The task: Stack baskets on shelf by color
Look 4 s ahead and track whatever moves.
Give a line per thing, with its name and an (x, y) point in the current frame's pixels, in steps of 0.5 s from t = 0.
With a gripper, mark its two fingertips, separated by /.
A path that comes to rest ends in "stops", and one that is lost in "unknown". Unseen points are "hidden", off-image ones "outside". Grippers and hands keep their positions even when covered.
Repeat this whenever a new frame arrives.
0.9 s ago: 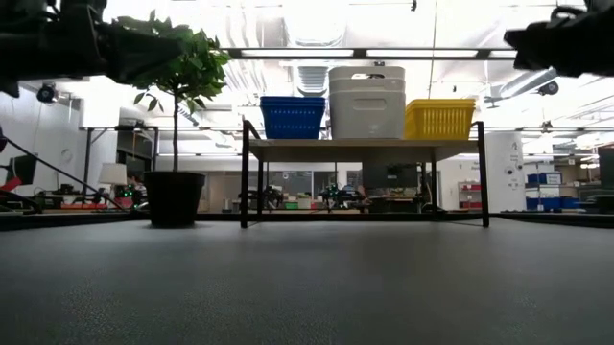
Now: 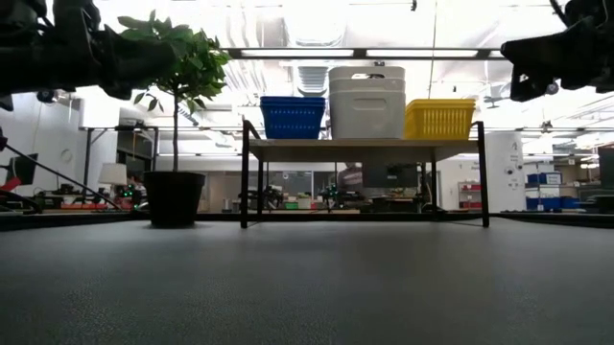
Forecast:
left gripper: (174, 51)/(178, 55) (177, 65)/(181, 68) (181, 80)/(184, 82) (186, 99)/(188, 100) (190, 136)/(192, 135) (182, 176)/(186, 172) (171, 217)/(178, 209) (171, 229)/(180, 222) (176, 227)/(183, 219)

